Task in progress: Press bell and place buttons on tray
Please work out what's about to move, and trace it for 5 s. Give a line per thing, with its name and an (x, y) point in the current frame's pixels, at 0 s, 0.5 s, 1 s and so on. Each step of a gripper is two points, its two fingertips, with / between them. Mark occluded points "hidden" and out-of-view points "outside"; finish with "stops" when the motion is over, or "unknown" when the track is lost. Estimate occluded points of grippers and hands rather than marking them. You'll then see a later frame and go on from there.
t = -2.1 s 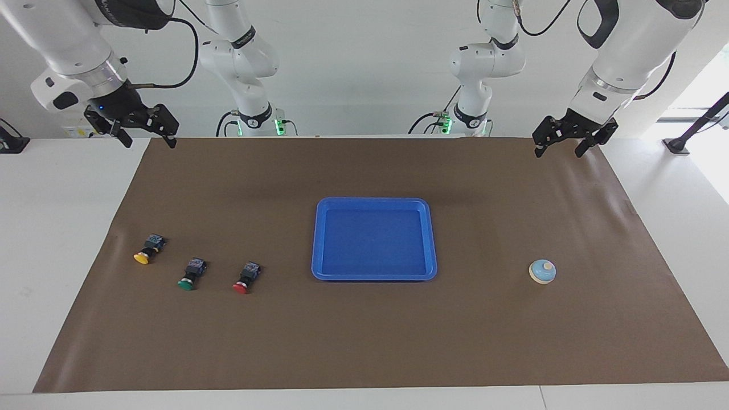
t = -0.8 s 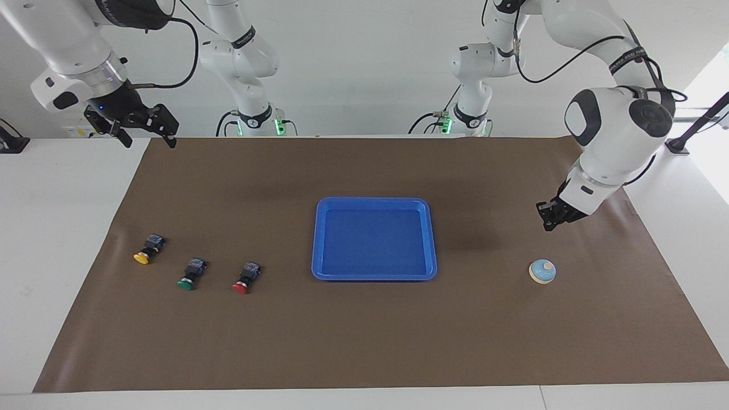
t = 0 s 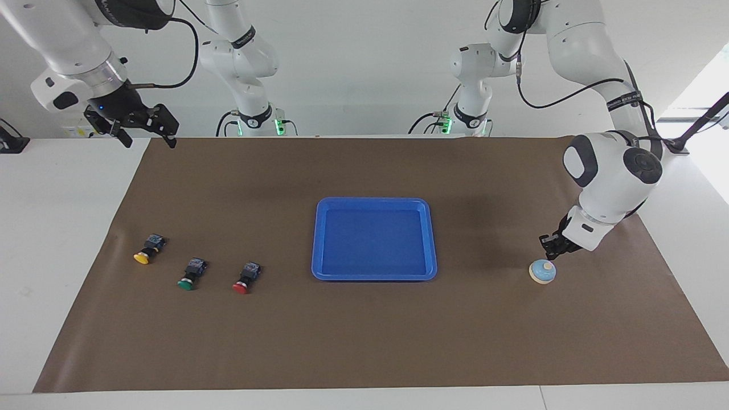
robot's left gripper: (554, 258)/(554, 258) (555, 260)/(555, 260) (552, 267)/(552, 267) (552, 266)/(552, 266) (564, 248)/(565, 248) (570, 203)/(590, 201) (552, 171)/(589, 168) (552, 156)/(588, 154) stops
robot's right gripper: (130, 143)/(171, 144) (130, 143)/(171, 144) (130, 143)/(171, 144) (130, 143)/(171, 144) (130, 143)/(171, 144) (129, 143)/(170, 144) (127, 143)/(168, 144) (131, 143)/(171, 145) (172, 169)/(209, 175) (216, 216)/(249, 224) (224, 253)/(255, 262)

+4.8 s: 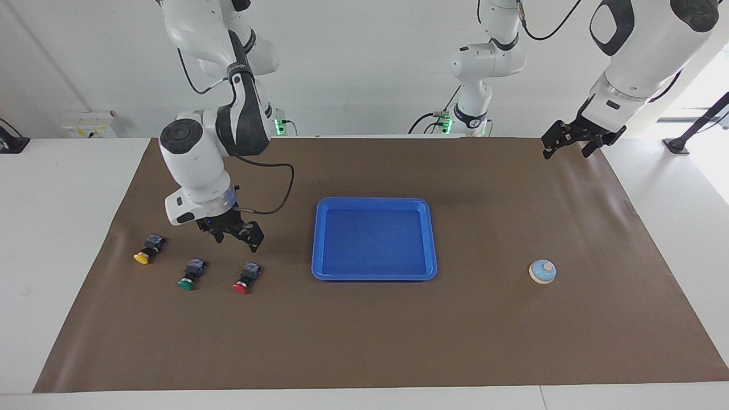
red push button: (246, 278) (246, 278) (246, 278) (246, 278) (247, 277) (252, 272) (301, 251) (336, 238) (337, 233) stops
robot's right gripper: (222, 242)/(254, 250) (227, 268)/(258, 276) (229, 278)/(260, 286) (230, 280)/(261, 286) (238, 280)/(258, 284) (245, 275)/(260, 277) (316, 243)/(331, 244) (334, 238)/(349, 239) (330, 234)/(344, 234) (330, 234)/(344, 234) (321, 231)/(351, 233)

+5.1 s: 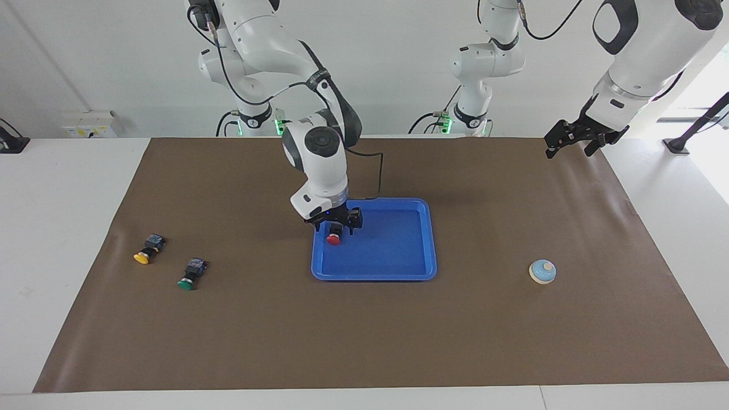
green push button: (191, 274) (191, 274) (191, 274) (191, 274) (191, 274) (191, 274) (190, 274) (231, 264) (329, 244) (369, 244) (372, 245)
robot's right gripper: (319, 229)/(350, 233) (261, 237)/(294, 244) (186, 245)/(218, 255) (170, 253)/(200, 263) (176, 265)/(205, 274) (180, 265)/(207, 272) (188, 266)/(202, 268) (226, 253)/(241, 255) (322, 234)/(337, 236) (362, 237)/(376, 237) (364, 240)/(377, 240)

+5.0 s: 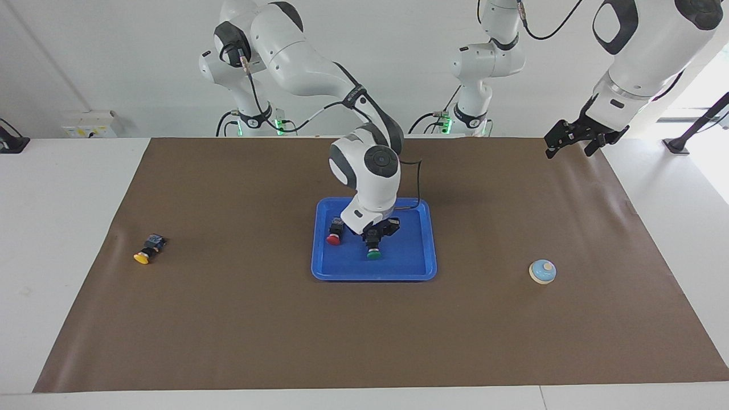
yellow push button: (149, 249) (149, 249) (149, 249) (149, 249) (149, 249) (149, 249) (149, 249) (149, 249) (151, 250) (165, 253) (254, 250)
robot's right gripper: (364, 240)/(377, 240) (358, 237)/(379, 239) (336, 232)/(367, 239) (238, 236)/(270, 249) (145, 239)/(178, 251) (128, 245)/(158, 255) (129, 243)/(157, 253) (139, 241)/(165, 251) (150, 245)/(161, 249) (170, 247)/(184, 250) (252, 239)/(268, 243)

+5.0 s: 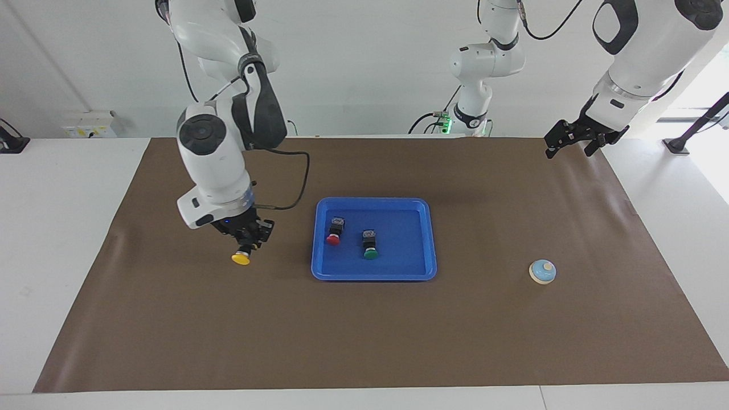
yellow push button: (245, 251) (347, 239) (377, 237) (395, 236) stops
robot's left gripper: (552, 154)/(588, 151) (552, 154)/(588, 151) (552, 154)/(588, 151) (552, 154)/(588, 151) (552, 154)/(588, 151) (552, 154)/(588, 151) (552, 154)/(588, 151) (552, 154)/(588, 151) (559, 180)/(582, 177) (566, 242)/(566, 242) (563, 267)/(563, 267)
robot's right gripper: (244, 241)/(259, 244) (344, 231)/(358, 235) (384, 225)/(398, 227) (389, 232)/(402, 233) (383, 230)/(408, 233) (339, 237)/(371, 246) (228, 235)/(265, 243) (169, 207)/(210, 210) (151, 164)/(193, 167) (155, 156)/(196, 158) (156, 156)/(197, 158)

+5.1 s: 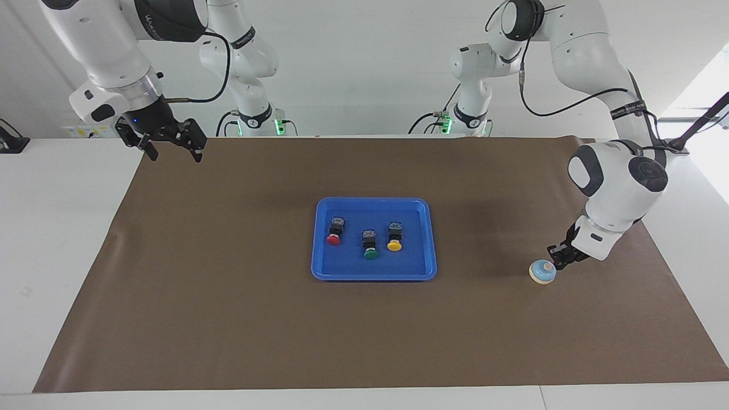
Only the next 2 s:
robot's left gripper: (562, 266)/(562, 266) (556, 269)/(556, 269) (556, 264)/(557, 264) (573, 211)/(592, 209) (565, 174)/(601, 170)

